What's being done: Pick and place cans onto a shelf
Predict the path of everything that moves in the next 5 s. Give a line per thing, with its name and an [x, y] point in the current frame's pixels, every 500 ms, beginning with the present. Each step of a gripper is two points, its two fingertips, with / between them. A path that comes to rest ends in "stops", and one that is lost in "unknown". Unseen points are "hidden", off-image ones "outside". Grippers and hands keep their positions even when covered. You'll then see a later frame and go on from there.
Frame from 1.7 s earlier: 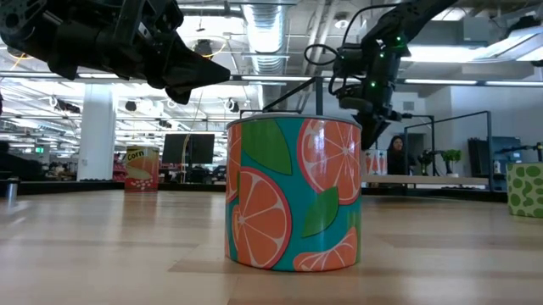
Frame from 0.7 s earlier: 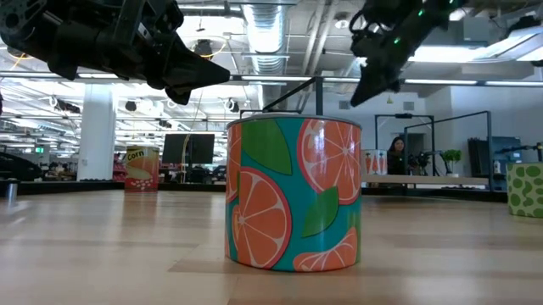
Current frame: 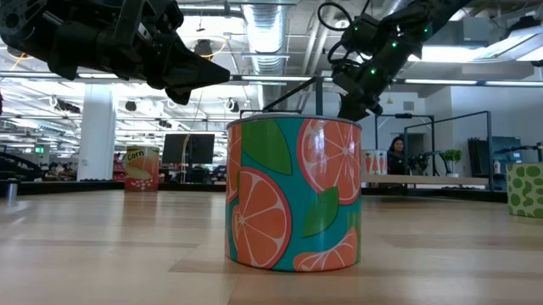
peaches can: hidden hidden hidden hidden hidden hidden hidden hidden [337, 124] [437, 116] [424, 133]
robot's right gripper: [336, 130]/[336, 130] [344, 125]/[344, 125] [335, 130]/[335, 130] [336, 128]/[336, 128] [322, 83]/[323, 84] [309, 10]/[308, 12] [297, 83]/[289, 88] [299, 122]/[294, 122] [332, 80]/[331, 80] [429, 77]/[429, 77] [412, 109]/[412, 109]

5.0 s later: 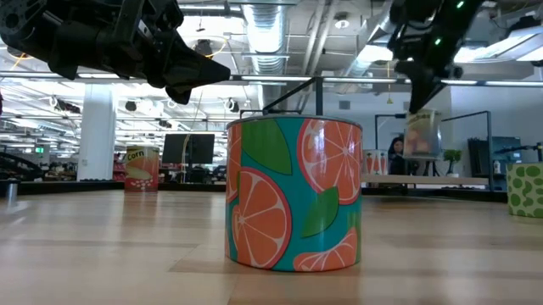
peaches can: [423, 135] [409, 149] [403, 154] stops
robot's left gripper: [229, 74]/[229, 74] [230, 74]/[230, 74] [230, 74]/[230, 74] [230, 74]/[230, 74] [230, 74]/[230, 74] [229, 77]/[229, 77] [229, 75]/[229, 75] [228, 80]/[228, 80] [166, 114]/[167, 114] [151, 139]/[154, 142] [150, 153]/[151, 155]
robot's right gripper: [410, 110]/[410, 110] [394, 136]/[394, 135] [388, 136]/[389, 136] [386, 136]/[389, 135] [378, 115]/[383, 114] [374, 84]/[374, 84] [369, 78]/[369, 78] [400, 46]/[400, 46] [411, 42]/[410, 43] stops

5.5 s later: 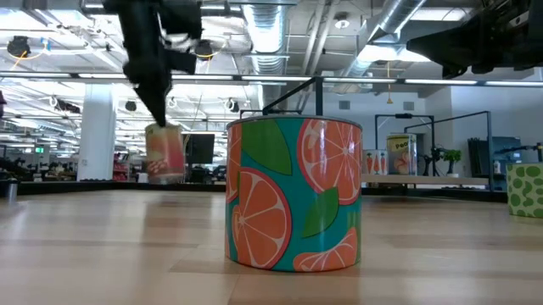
corn can: [165, 154] [253, 125] [336, 147] [354, 160] [352, 164] [350, 165] [350, 165] [350, 166] [350, 162] [378, 146] [379, 144]
robot's left gripper: [162, 127]/[162, 127] [223, 75]/[223, 75] [323, 98]/[323, 98] [338, 108]/[338, 108] [335, 54]/[335, 52] [290, 28]/[290, 28] [224, 49]/[224, 49] [228, 74]/[228, 74] [227, 79]/[226, 79] stops
robot's right gripper: [411, 42]/[410, 42] [411, 41]/[410, 42] [411, 42]/[410, 42] [411, 42]/[410, 42] [411, 41]/[410, 42] [406, 22]/[406, 22] [371, 38]/[370, 40] [369, 79]/[361, 83] [367, 130]/[363, 128] [379, 78]/[379, 78] [373, 101]/[373, 101]

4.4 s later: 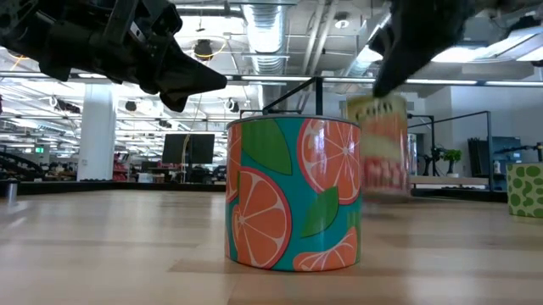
green spotted can: [535, 191] [535, 191] [535, 191] [535, 191] [535, 191] [535, 191] [535, 191] [533, 190] [494, 159] [442, 147] [421, 155]
robot's right gripper: [376, 96]/[376, 96] [377, 93]/[377, 93] [369, 116]/[369, 116] [369, 122]/[370, 121] [369, 119]/[371, 117] [395, 93]/[394, 93] [535, 127]/[532, 129] outside [499, 135]/[499, 135] [419, 128]/[420, 128] [405, 148]/[406, 148]

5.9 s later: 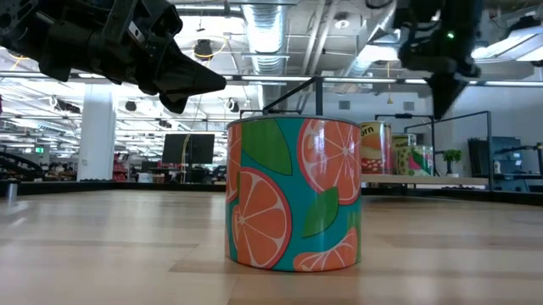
robot's left gripper: [225, 84]/[225, 84] [225, 82]/[225, 82] [225, 82]/[225, 82] [225, 83]/[225, 83] [224, 81]/[224, 81] [213, 66]/[213, 66] [117, 29]/[116, 28] outside outside outside outside
robot's right gripper: [436, 117]/[437, 117] [434, 145]/[434, 145] [420, 143]/[420, 143] [411, 109]/[411, 109] [412, 51]/[412, 51] [366, 58]/[366, 58] [359, 56]/[359, 56] [363, 32]/[362, 32] [369, 25]/[369, 25] stops

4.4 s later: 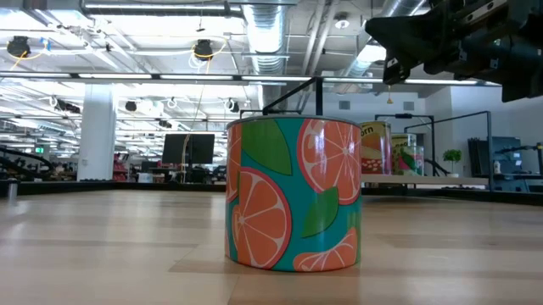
robot's left gripper: outside outside outside [85, 60]/[85, 60] [283, 87]/[283, 87] [302, 118]/[302, 118] [313, 109]/[316, 106] [293, 44]/[293, 43] [230, 24]/[230, 24] [172, 32]/[172, 32] [158, 50]/[158, 50]
robot's right gripper: [371, 23]/[371, 23] [372, 23]/[372, 23] [372, 23]/[372, 23] [373, 21]/[373, 21] [389, 22]/[389, 23] [390, 21]/[390, 21] [391, 22]/[390, 22] [384, 37]/[384, 37] [349, 42]/[349, 43] [329, 39]/[328, 40] [325, 18]/[324, 22]

